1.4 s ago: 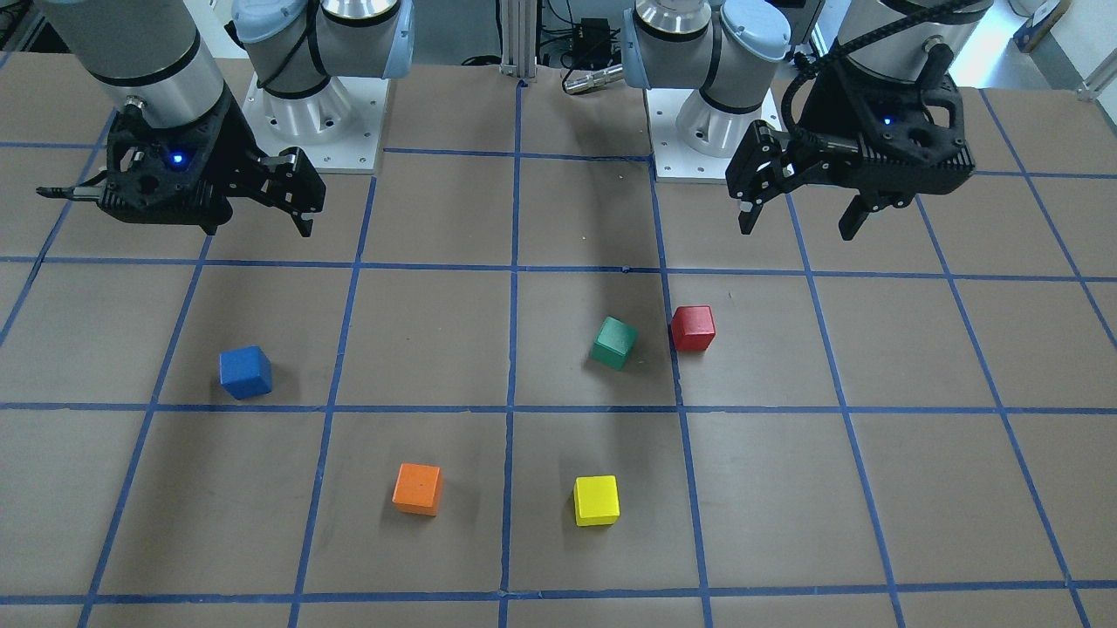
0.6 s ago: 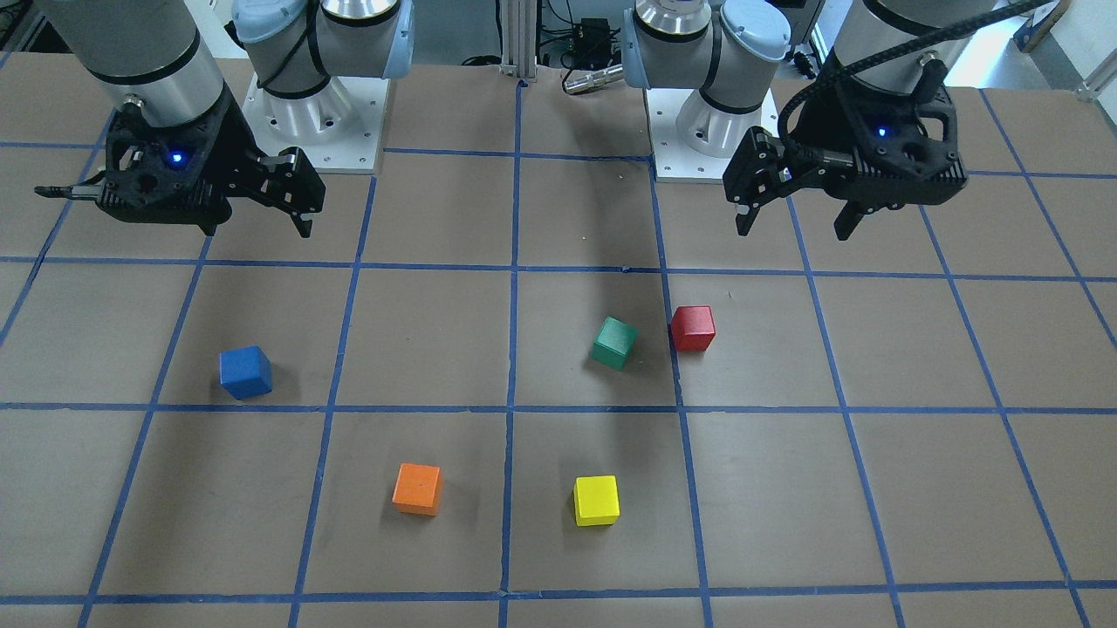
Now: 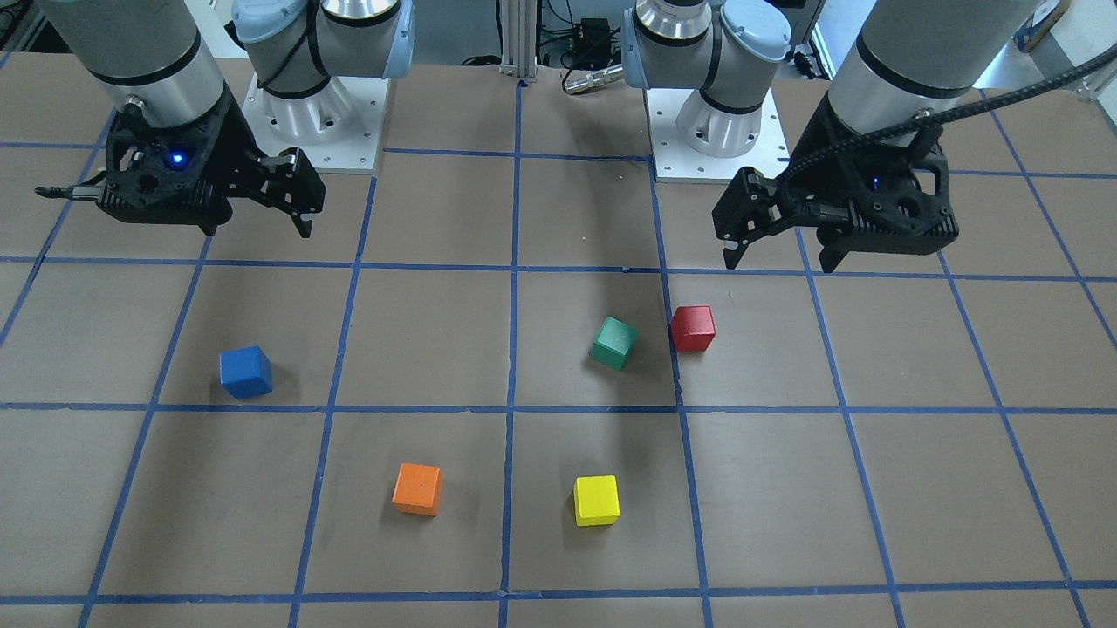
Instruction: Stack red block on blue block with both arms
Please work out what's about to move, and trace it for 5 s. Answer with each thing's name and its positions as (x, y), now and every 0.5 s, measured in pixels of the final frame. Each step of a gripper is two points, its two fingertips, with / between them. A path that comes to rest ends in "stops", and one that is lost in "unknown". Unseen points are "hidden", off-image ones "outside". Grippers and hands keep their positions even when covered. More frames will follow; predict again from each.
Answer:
red block: (693, 328) (693, 328) (693, 328) (693, 328) (693, 328) (696, 325) (699, 322) (668, 317) (569, 345) (508, 369) (509, 381)
robot's left gripper: (820, 266)/(732, 263) (802, 271)/(719, 268) (768, 268)/(697, 269) (754, 294)/(691, 296) (727, 313)/(669, 314) (721, 329)/(667, 328) (718, 330)/(684, 329) (667, 318)/(629, 320) (556, 351)/(518, 353) (525, 375)/(489, 377) (535, 389)/(489, 387)

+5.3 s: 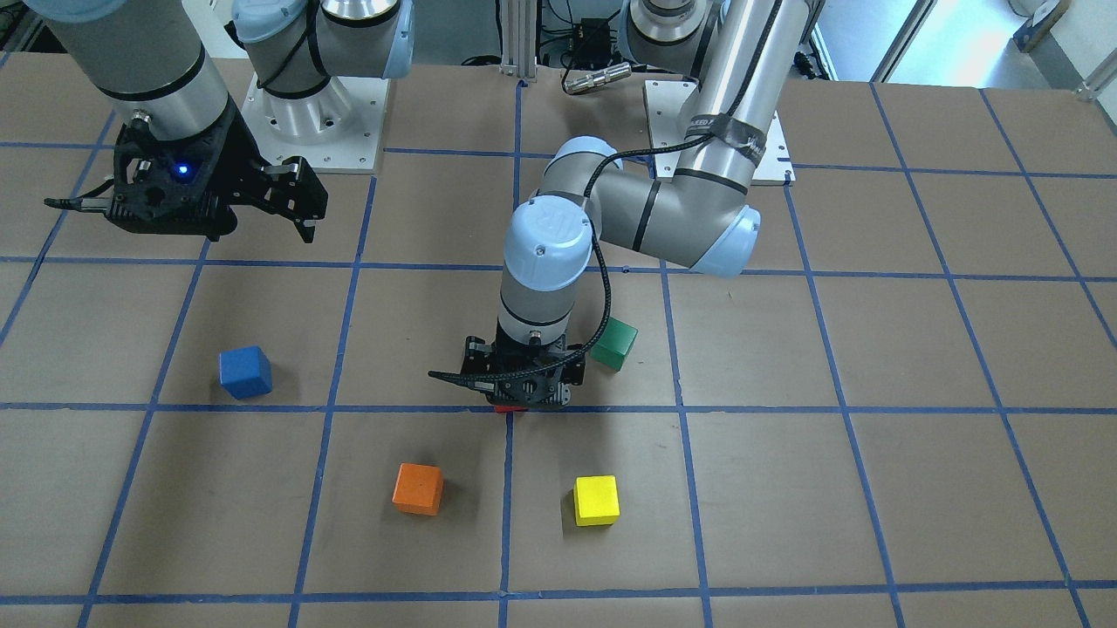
red block: (510, 387) (510, 387) (510, 387) (510, 387) (510, 387) (510, 387) (510, 387) (507, 387) (486, 384) (465, 381) (381, 368)
robot's left gripper: (552, 392)/(488, 388) (646, 372)/(572, 365) (783, 279)/(699, 269) (844, 251)/(751, 246) (840, 233)/(747, 227) (835, 229)/(743, 223) stops
robot's right gripper: (308, 238)/(223, 236) (310, 271)/(225, 271) (364, 341)/(281, 346) (466, 366)/(392, 372) (507, 371)/(438, 380) (535, 376)/(471, 387) (536, 374)/(474, 385) (541, 370)/(481, 383) (531, 376)/(492, 384) (518, 377)/(480, 385) (411, 349)/(369, 354)

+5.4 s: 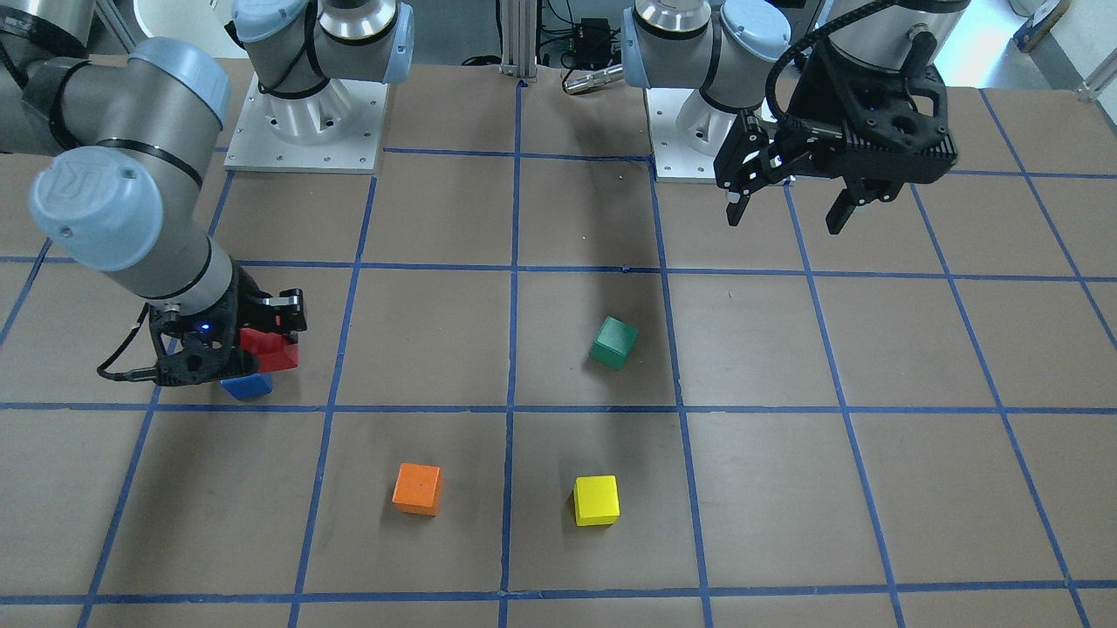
red block: (269, 349) (240, 358) (221, 364) stops
robot's right gripper: (297, 336)/(254, 343) (245, 349)/(202, 357) (245, 354)/(204, 364) (247, 355)/(206, 364) (253, 353)/(212, 362) (252, 355)/(211, 363) (261, 347)/(195, 361) (244, 331)/(170, 345) (216, 265)/(130, 272) (256, 234)/(167, 236) (302, 225)/(214, 228)

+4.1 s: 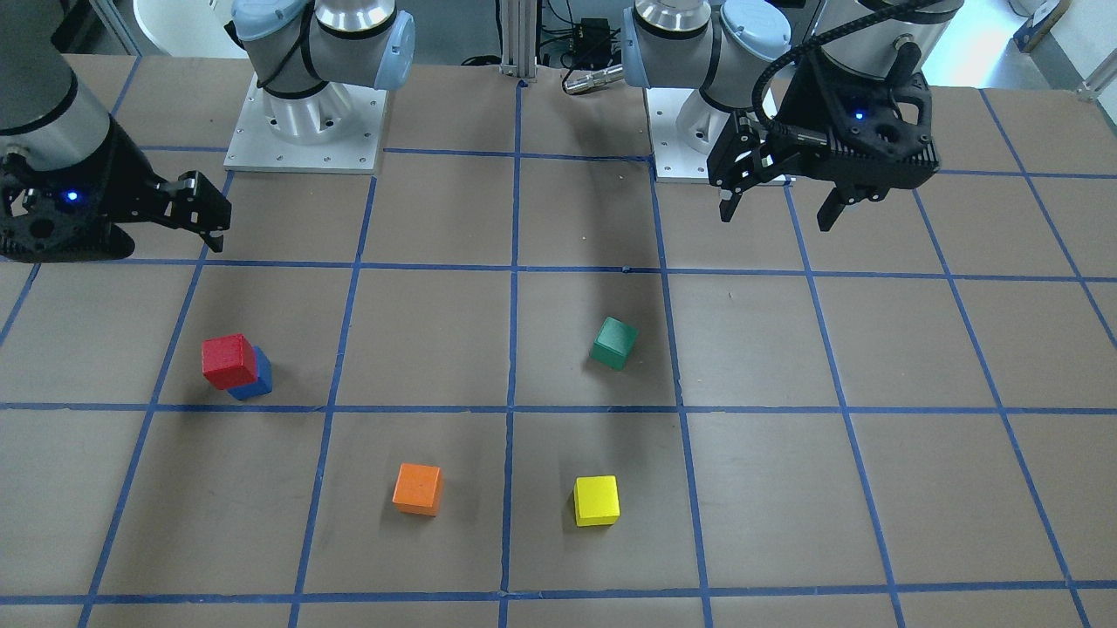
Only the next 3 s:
robot's right gripper: (219, 249)/(131, 253) (271, 231)/(183, 232) (308, 222)/(220, 226) (311, 215)/(223, 218) (311, 211)/(223, 215) (310, 206)/(222, 210) (317, 204)/(230, 210)

